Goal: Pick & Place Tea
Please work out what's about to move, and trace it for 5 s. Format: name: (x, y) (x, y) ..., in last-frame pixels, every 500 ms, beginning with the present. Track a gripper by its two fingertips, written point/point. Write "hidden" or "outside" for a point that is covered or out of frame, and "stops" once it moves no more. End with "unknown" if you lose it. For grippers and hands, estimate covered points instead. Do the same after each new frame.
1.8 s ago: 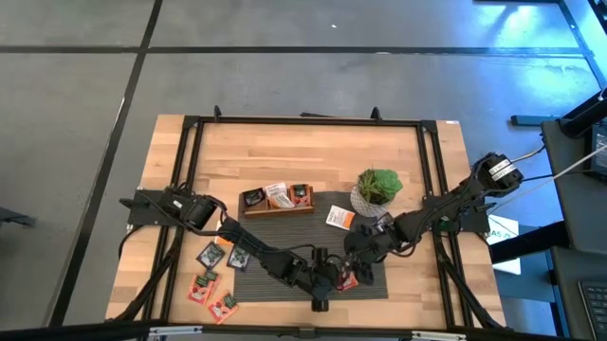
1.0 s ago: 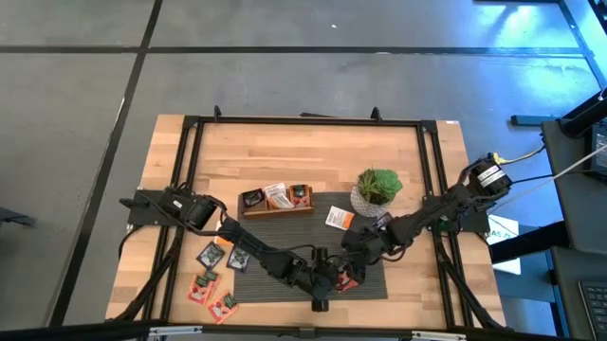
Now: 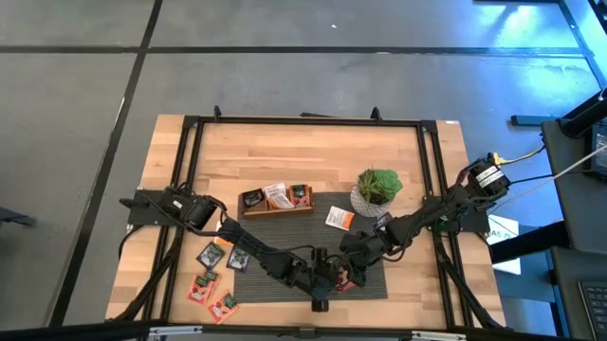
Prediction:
red tea packet: (345, 280) (340, 272) (324, 259) (310, 245) (294, 223) (292, 212) (295, 203) (296, 198) stops
robot's left gripper: (336, 281)/(336, 281) (328, 281)/(328, 281) (324, 306)/(324, 306) (305, 304)/(305, 304) (285, 289)/(285, 290) (275, 293)/(275, 293) (275, 292)/(275, 293) (276, 291)/(276, 291) (276, 291)/(276, 291) (284, 274)/(284, 274) (290, 251)/(290, 251)
robot's right gripper: (344, 269)/(345, 267) (344, 266)/(345, 265) (328, 254)/(328, 254) (316, 240)/(316, 240) (302, 219)/(302, 219) (295, 200)/(295, 200) (302, 193)/(302, 193) (302, 192)/(302, 192) (303, 190)/(305, 187) (301, 198)/(303, 190) (297, 203)/(299, 195)

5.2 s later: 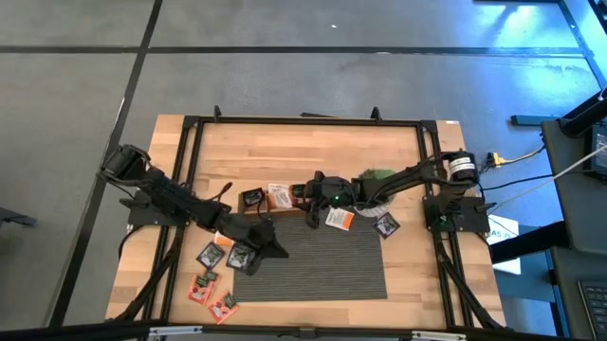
robot's left gripper: (290, 257)/(289, 257) (285, 255)/(284, 256) (281, 254)/(281, 254) (279, 258)/(279, 258) (279, 258)/(279, 258) (279, 258)/(279, 258) (272, 263)/(271, 263) (262, 274)/(262, 274) stops
robot's right gripper: (292, 205)/(294, 197) (291, 206)/(293, 198) (288, 203)/(291, 196) (289, 204)/(292, 197) (287, 206)/(288, 201) (286, 203)/(286, 203) (282, 195)/(282, 195) (284, 191)/(284, 191) (286, 191)/(286, 191) (290, 197)/(290, 197) (287, 202)/(287, 202)

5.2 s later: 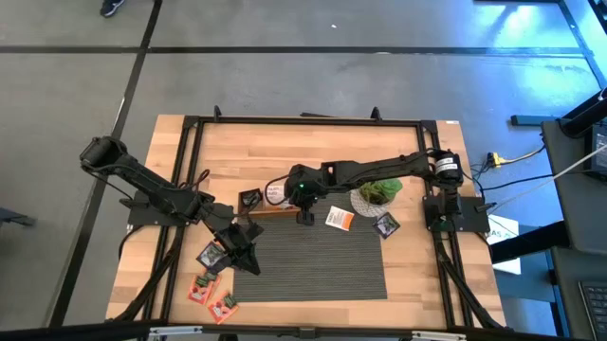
robot's left gripper: (259, 274)/(259, 275) (259, 273)/(259, 274) (265, 268)/(264, 269) (274, 256)/(274, 256) (285, 257)/(285, 257) (304, 261)/(304, 262) (299, 267)/(299, 267) (299, 266)/(299, 267) (298, 266)/(298, 267) (299, 264)/(299, 265) (312, 243)/(312, 243)
robot's right gripper: (290, 204)/(290, 204) (288, 198)/(289, 197) (282, 199)/(282, 191) (310, 225)/(310, 215) (341, 232)/(344, 223) (330, 239)/(336, 232) (341, 234)/(338, 227) (353, 224)/(349, 219) (350, 223)/(346, 218) (348, 219)/(348, 219) (336, 223)/(336, 222)

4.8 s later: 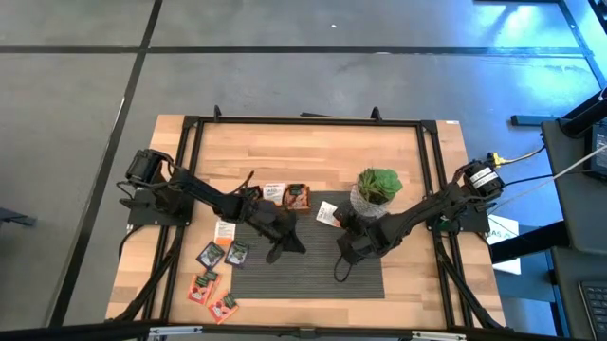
white and orange tea packet: (330, 215) (326, 226) (328, 227) (331, 228) (330, 219) (327, 215) (323, 214) (319, 213) (306, 209) (289, 204) (273, 199)
robot's left gripper: (306, 253)/(306, 253) (319, 231)/(319, 232) (319, 228)/(319, 228) (320, 213)/(321, 217) (319, 216)/(320, 219) (319, 214)/(320, 217) (320, 216)/(320, 216) (318, 212)/(318, 212) (287, 209)/(287, 209) (270, 197)/(270, 197) (271, 199)/(271, 200)
robot's right gripper: (340, 217)/(340, 217) (335, 228)/(335, 227) (337, 231)/(337, 231) (340, 231)/(340, 231) (339, 223)/(338, 222) (334, 222)/(333, 221) (333, 224)/(332, 223) (342, 240)/(339, 230) (336, 238)/(335, 227) (324, 233)/(323, 222) (323, 233)/(322, 222)

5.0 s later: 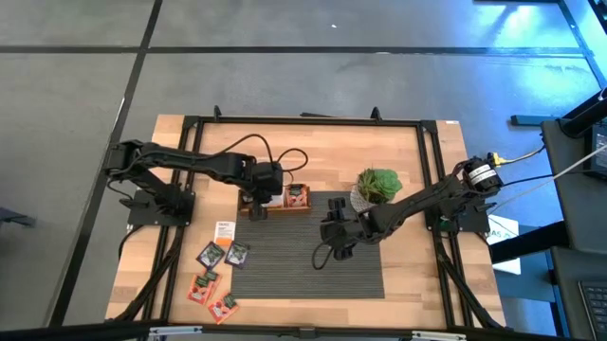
robot's left gripper: (271, 199)/(271, 200) (272, 200)/(272, 200) (278, 197)/(277, 202) (278, 194)/(278, 200) (277, 190)/(277, 196) (272, 196)/(271, 203) (276, 191)/(276, 198) (278, 196)/(278, 203) (278, 201)/(278, 208) (264, 227)/(264, 235) (243, 245)/(244, 252)
robot's right gripper: (323, 233)/(322, 222) (326, 233)/(325, 222) (325, 233)/(324, 222) (324, 233)/(323, 222) (323, 232)/(322, 220) (323, 230)/(322, 219) (322, 227)/(321, 216) (322, 227)/(321, 216) (322, 228)/(321, 216) (313, 228)/(313, 217) (299, 237)/(298, 225)

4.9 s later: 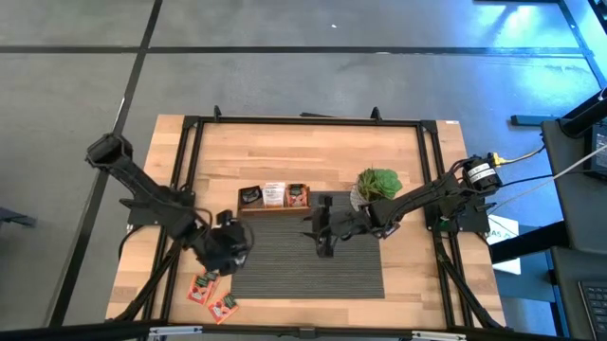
dark purple tea packet: (237, 255) (237, 255) (237, 255) (237, 255) (238, 253) (239, 253) (239, 253) (246, 235) (250, 208) (249, 196) (250, 194)
robot's left gripper: (248, 242)/(248, 249) (234, 256)/(235, 263) (229, 260)/(230, 267) (231, 259)/(232, 266) (232, 257)/(234, 264) (232, 257)/(234, 264) (232, 258)/(233, 265) (237, 258)/(237, 265) (241, 262)/(241, 270) (243, 257)/(243, 265) (243, 256)/(244, 265)
robot's right gripper: (301, 232)/(302, 220) (283, 240)/(283, 227) (251, 257)/(253, 245) (244, 248)/(249, 240) (246, 247)/(251, 239) (244, 249)/(248, 244) (246, 244)/(246, 244) (244, 238)/(244, 238) (257, 210)/(257, 210) (253, 198)/(253, 198) (257, 191)/(257, 191)

